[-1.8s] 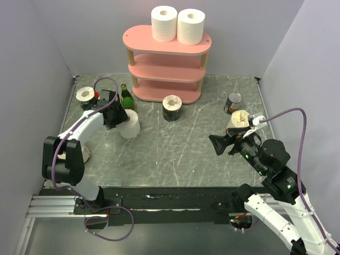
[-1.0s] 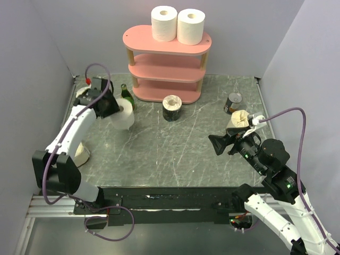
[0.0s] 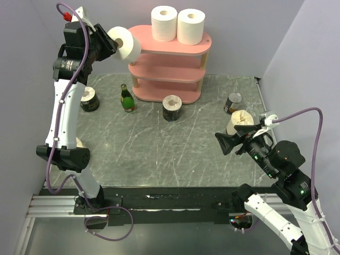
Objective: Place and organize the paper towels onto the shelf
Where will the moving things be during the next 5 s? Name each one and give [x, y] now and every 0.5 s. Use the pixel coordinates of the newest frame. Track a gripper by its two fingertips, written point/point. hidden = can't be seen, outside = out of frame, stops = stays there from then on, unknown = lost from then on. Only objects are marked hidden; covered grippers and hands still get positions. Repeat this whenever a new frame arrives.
white paper towel roll: [124, 45] [124, 30] [129, 31] [133, 28] [137, 26] [138, 23] stops
beige wrapped paper roll: [77, 152] [77, 152] [77, 152] [77, 152] [77, 152] [77, 152] [77, 152] [77, 152] [77, 152] [77, 152] [84, 149]
robot's left gripper: [109, 48]/[117, 44] [109, 34]/[117, 30] [116, 35]/[123, 31] [117, 32]/[125, 27] [115, 25]/[126, 19] [102, 70]/[120, 63] [66, 121]/[82, 107] [63, 138]/[74, 121] [68, 146]/[77, 130] [70, 150]/[79, 136] [78, 143]/[84, 136]
robot's right gripper: [216, 132]/[234, 125] [217, 133]/[236, 126] [218, 133]/[236, 126] [219, 132]/[237, 126] [219, 132]/[237, 126] [212, 134]/[229, 128] [207, 134]/[224, 130] [203, 136]/[219, 131] stops

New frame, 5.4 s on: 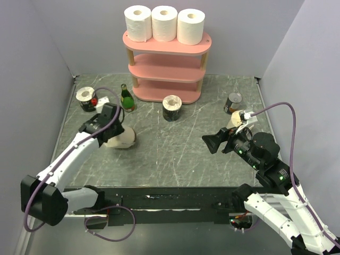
beige wrapped paper roll: [121, 137] [134, 136] [134, 136] [134, 136] [134, 136] [135, 123] [142, 87] [140, 77] [140, 69] [142, 68] [143, 68]
robot's left gripper: [114, 131]/[119, 129] [138, 131]/[151, 130] [115, 126]/[130, 119] [116, 136]/[129, 130] [122, 137]/[130, 133] [123, 127]/[130, 123] [129, 90]/[136, 86] [128, 76]/[135, 72] [128, 73]/[135, 69] [130, 68]/[137, 63] [130, 63]/[139, 56]

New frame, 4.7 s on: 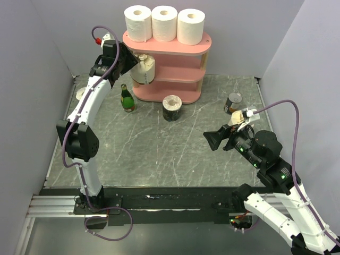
beige wrapped paper roll: [142, 69] [143, 68] [143, 68] [145, 68] [147, 68] [146, 68] [146, 68] [146, 68] [146, 68] [146, 65] [146, 63]
robot's left gripper: [130, 66]/[138, 59] [130, 65]/[139, 57] [129, 65]/[138, 57] [132, 63]/[137, 58] [134, 62]/[137, 58] [130, 63]/[136, 55] [121, 60]/[129, 51] [129, 79]/[134, 76] [142, 78]/[147, 75] [142, 70]/[148, 66] [144, 70]/[150, 67]

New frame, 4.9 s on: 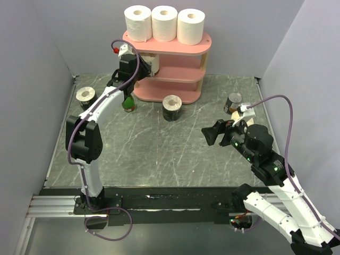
beige wrapped paper roll: [239, 125] [239, 125] [239, 125] [239, 125] [238, 125] [227, 124] [214, 112] [197, 71] [192, 69] [185, 70] [185, 70]
robot's left gripper: [144, 70]/[150, 67] [137, 84]/[147, 79] [125, 86]/[143, 85] [124, 92]/[142, 93] [124, 93]/[142, 94] [124, 94]/[142, 95] [123, 93]/[141, 94] stops
robot's right gripper: [202, 129]/[219, 125] [209, 121]/[228, 122] [240, 115]/[255, 125] [244, 121]/[255, 131] [243, 121]/[253, 131] [237, 120]/[244, 126] [220, 113]/[226, 117] [205, 71]/[211, 75] [199, 66]/[205, 70] [192, 61]/[200, 69] [191, 59]/[199, 67]

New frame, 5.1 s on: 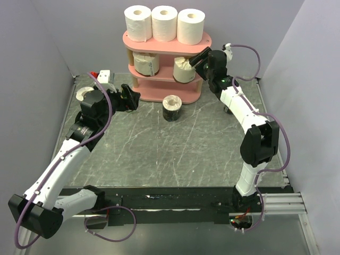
beige wrapped paper roll: [184, 70] [184, 69] [184, 69] [181, 67] [176, 65] stops
robot's left gripper: [121, 93]/[139, 93] [121, 93]/[139, 93] [121, 93]/[139, 93] [121, 93]/[139, 93] [119, 92]/[137, 93] [118, 92]/[136, 92] [116, 92]/[134, 92] stops
robot's right gripper: [191, 59]/[199, 68] [187, 58]/[197, 66] [191, 61]/[199, 67] [188, 62]/[194, 67] [178, 58]/[185, 64] [179, 63]/[187, 69] [180, 88]/[190, 94] [174, 103]/[184, 109] [173, 104]/[183, 110] [173, 105]/[181, 110] [177, 105]/[183, 110]

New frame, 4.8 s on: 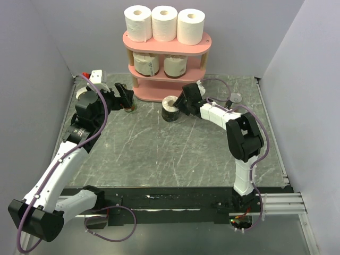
black wrapped paper roll: [171, 108] [184, 104] [187, 96] [185, 92] [183, 90] [183, 90] [182, 89] [180, 87] stops
robot's left gripper: [114, 92]/[132, 91] [113, 92]/[132, 91] [113, 92]/[132, 91] [113, 92]/[132, 91] [113, 92]/[132, 91] [114, 93]/[132, 91] [113, 93]/[132, 91] [113, 92]/[132, 91] [113, 93]/[131, 91] [93, 97]/[109, 87] [72, 107]/[78, 92]
robot's right gripper: [174, 105]/[181, 110] [189, 103]/[194, 108] [194, 93]/[197, 99] [192, 91]/[195, 97] [189, 84]/[194, 93] [190, 85]/[193, 92] [187, 85]/[190, 91] [183, 84]/[186, 89] [182, 83]/[187, 91] [179, 98]/[184, 104] [181, 106]/[194, 107]

